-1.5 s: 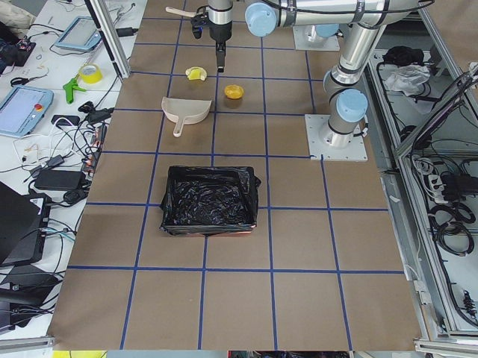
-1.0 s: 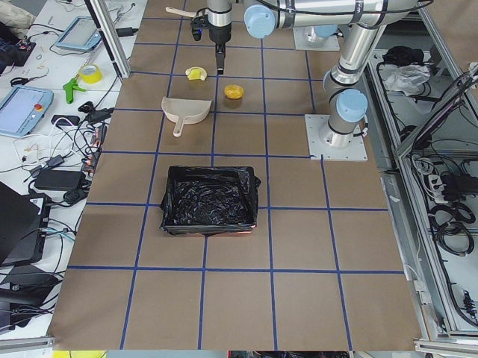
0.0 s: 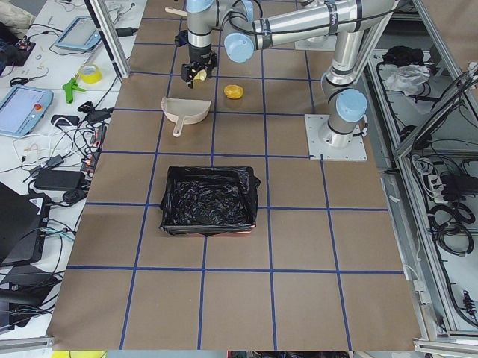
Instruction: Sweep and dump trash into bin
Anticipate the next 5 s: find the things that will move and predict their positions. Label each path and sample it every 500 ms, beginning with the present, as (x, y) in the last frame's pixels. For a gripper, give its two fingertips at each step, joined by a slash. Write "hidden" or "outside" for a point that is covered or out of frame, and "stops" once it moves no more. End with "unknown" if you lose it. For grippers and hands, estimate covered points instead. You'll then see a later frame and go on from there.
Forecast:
beige dustpan: (185, 112) (185, 112) (185, 112) (185, 112) (185, 112) (185, 112) (185, 112) (185, 112) (188, 109) (192, 104) (188, 102)
beige hand brush: (193, 16) (193, 16) (193, 16) (193, 16) (193, 15) (193, 13) (192, 14) (190, 16) (190, 23) (190, 31) (191, 39)
robot's left gripper: (192, 87)/(209, 78) (184, 99)/(204, 94) (179, 106)/(193, 94) (184, 110)/(176, 94) (191, 115)/(174, 104) (188, 122)/(168, 116) (189, 128)/(169, 123) (185, 130)/(171, 127) (180, 126)/(173, 124) (181, 114)/(174, 112) (183, 114)/(176, 112)
robot's right gripper: (176, 2)/outside (172, 14)/(173, 5) (173, 17)/(174, 9) (174, 17)/(174, 12) (174, 17)/(174, 15) (175, 17)/(175, 15) (172, 12)/(172, 9) (168, 14)/(169, 11) (168, 23)/(169, 20) (168, 30)/(170, 27) (170, 39)/(171, 36)

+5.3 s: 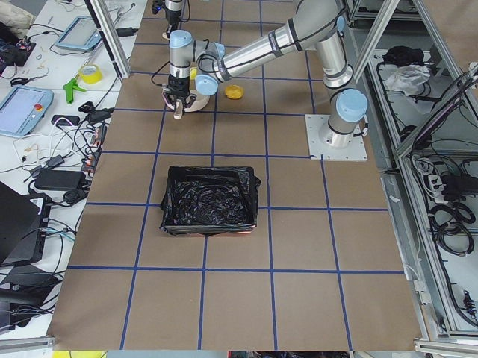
beige dustpan: (186, 101) (186, 101) (186, 102) (186, 102) (186, 102) (186, 102) (186, 102) (186, 101) (187, 100) (194, 103) (204, 107)
beige hand brush: (191, 44) (190, 48) (188, 52) (187, 57) (186, 63) (186, 70) (187, 74) (198, 63) (208, 51) (219, 49) (229, 52)
robot's left gripper: (183, 115)/(176, 113) (184, 116)/(177, 115) (184, 117)/(177, 116) (184, 117)/(177, 116) (184, 117)/(177, 116) (184, 117)/(177, 116) (184, 117)/(177, 116) (184, 117)/(177, 116) (183, 114)/(176, 113) (184, 119)/(177, 117) (198, 128)/(191, 126)
robot's right gripper: (171, 44)/(173, 41) (173, 52)/(175, 49) (170, 55)/(172, 52) (164, 56)/(166, 53) (163, 63)/(165, 61) (160, 70)/(162, 68) (163, 78)/(165, 76) (166, 73)/(168, 71) (182, 52)/(184, 49) (204, 42)/(207, 40) (213, 46)/(215, 43)

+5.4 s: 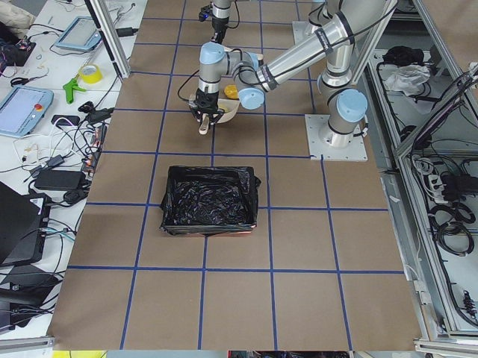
beige dustpan: (214, 111) (218, 110) (223, 109) (228, 108) (228, 108) (228, 108) (228, 108) (228, 107) (227, 107) stops
beige hand brush: (238, 55) (235, 61) (232, 67) (229, 73) (225, 81) (223, 84) (220, 86) (218, 88) (224, 83) stops
orange-yellow potato-shaped lump: (234, 92) hidden hidden hidden hidden hidden hidden (217, 100) (220, 97) (220, 95) (219, 92)
robot's left gripper: (209, 128)/(202, 127) (222, 130)/(215, 128) (230, 126)/(223, 125) (231, 122)/(224, 121) (231, 123)/(224, 122) (231, 123)/(223, 122) (230, 122)/(223, 121) (230, 122)/(223, 121) (230, 121)/(223, 120) (230, 117)/(223, 116) (230, 117)/(223, 116)
robot's right gripper: (217, 52)/(219, 50) (213, 58)/(214, 55) (208, 64)/(209, 61) (207, 70)/(208, 67) (204, 77)/(206, 74) (198, 81)/(200, 79) (196, 84)/(198, 81) (197, 84)/(200, 82) (203, 80)/(204, 77) stops

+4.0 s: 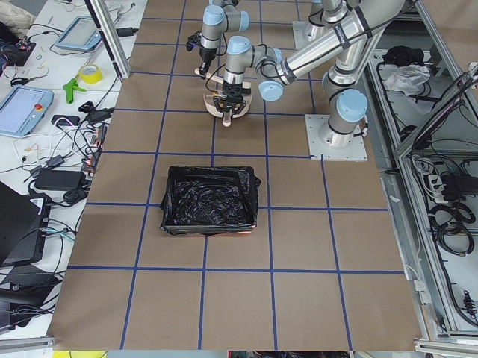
beige dustpan: (227, 107) (226, 105) (225, 104) (224, 103) (221, 101) (218, 99) (207, 90) (194, 83) (187, 84) (198, 104) (208, 124)
beige hand brush: (224, 83) (224, 82) (225, 81) (224, 78) (219, 68) (215, 57) (211, 37) (207, 21) (203, 12) stops
yellow-green sponge: (229, 107) hidden hidden hidden hidden (220, 100) (210, 93) (199, 88) (192, 91) (202, 111) (212, 132)
curved croissant: hidden hidden hidden hidden hidden (219, 95) (210, 88) (199, 82) (192, 84) (201, 105) (210, 125)
orange-yellow potato-shaped lump: (220, 97) (220, 95) (219, 92) (217, 90) (214, 88) (211, 87) (200, 78) (183, 76) (169, 82) (179, 101) (189, 119)
robot's left gripper: (230, 121)/(223, 120) (230, 117)/(223, 116) (230, 117)/(222, 116) (228, 119)/(221, 118) (227, 118)/(220, 117) (227, 119)/(219, 120) (219, 113)/(211, 113) (205, 107)/(197, 108) (202, 119)/(194, 120) (210, 145)/(201, 145) (214, 162)/(205, 161)
robot's right gripper: (203, 79)/(205, 76) (204, 80)/(206, 77) (204, 79)/(206, 76) (202, 78)/(204, 75) (202, 72)/(203, 68) (197, 58)/(198, 55) (189, 37)/(190, 34) (185, 19)/(185, 16) (184, 13)/(184, 10) stops

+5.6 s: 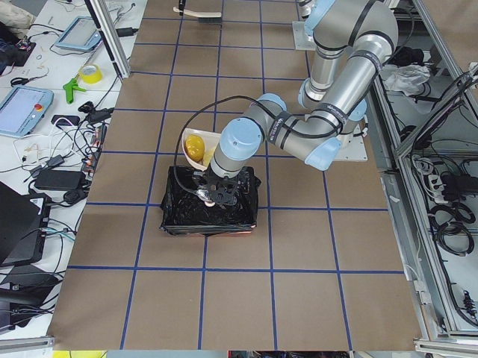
beige dustpan: (212, 154) (213, 173) (214, 192) (214, 211) (211, 215) (207, 218) (185, 210) (176, 192) (176, 169) (176, 147) (179, 128)
yellow-green sponge: hidden hidden hidden (220, 217) (216, 211) (212, 204) (201, 204) (195, 207) (194, 212) (193, 217) (193, 220)
curved croissant: (214, 156) hidden hidden hidden hidden (223, 201) stops
orange-yellow potato-shaped lump: (195, 147) (197, 162) (199, 177) (201, 192) (216, 190) (231, 187) stops
robot's left gripper: (215, 190)/(206, 188) (212, 212)/(202, 209) (205, 232)/(195, 228) (199, 242)/(190, 237) (188, 231)/(180, 225) (176, 226)/(168, 219) (152, 205)/(146, 196) (136, 178)/(133, 171) (136, 159)/(134, 153) (145, 130)/(141, 124) (155, 116)/(149, 110)
robot's right gripper: (181, 16)/(182, 13) (181, 16)/(181, 14) (182, 17)/(182, 15) (182, 17)/(183, 11) (187, 3)/outside outside outside outside stops

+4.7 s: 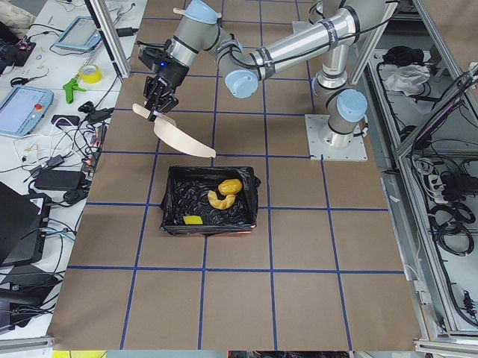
beige dustpan: (176, 136) (182, 121) (188, 107) (186, 107) (183, 110) stops
robot's left gripper: (150, 121)/(145, 115) (161, 112)/(155, 107) (173, 112)/(166, 109) (176, 122)/(169, 120) (176, 125)/(169, 124) (179, 129)/(172, 127) stops

